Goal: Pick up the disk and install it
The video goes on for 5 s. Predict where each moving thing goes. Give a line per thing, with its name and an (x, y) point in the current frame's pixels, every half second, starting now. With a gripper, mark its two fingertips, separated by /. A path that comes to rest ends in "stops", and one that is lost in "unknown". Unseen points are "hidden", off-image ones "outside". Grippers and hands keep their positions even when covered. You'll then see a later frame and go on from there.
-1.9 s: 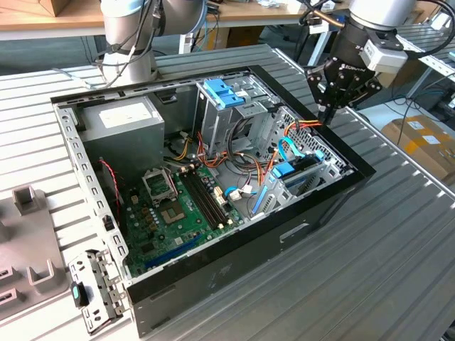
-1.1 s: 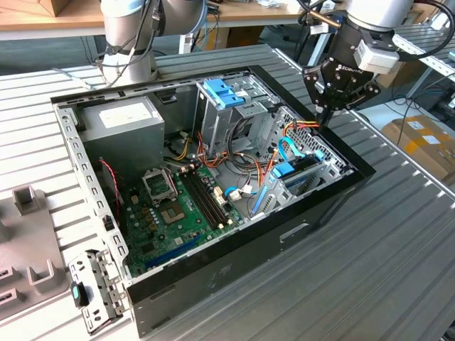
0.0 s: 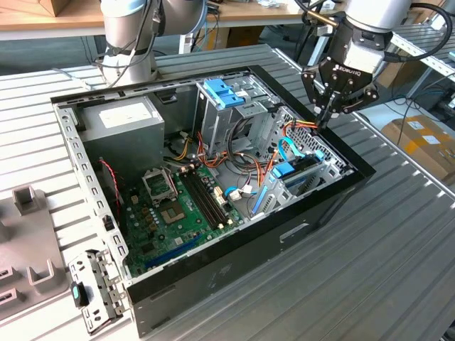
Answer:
black SATA power connector with colored wires: (319, 127) (318, 128) (314, 129) (312, 130) (311, 131) stops
gripper: (320, 122)/(323, 123) (320, 122)/(323, 123) (315, 124)/(319, 125) (311, 126)/(315, 127) stops

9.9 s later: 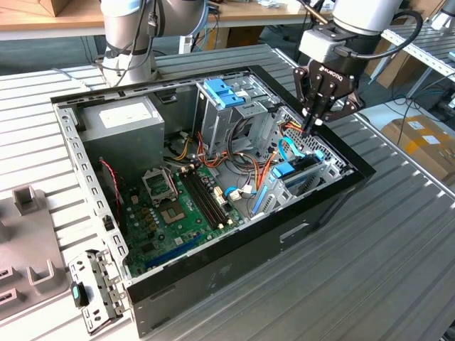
black SATA power connector with colored wires: (306, 134) (305, 135) (306, 136) (306, 138) (307, 140) (308, 142) (308, 145) (308, 146) stops
gripper: (308, 128)/(311, 130) (308, 129)/(311, 131) (310, 131)/(312, 133) (310, 132)/(313, 134) (313, 133)/(315, 135) (312, 137)/(314, 139) (312, 139)/(315, 141) (313, 142)/(315, 145) stops

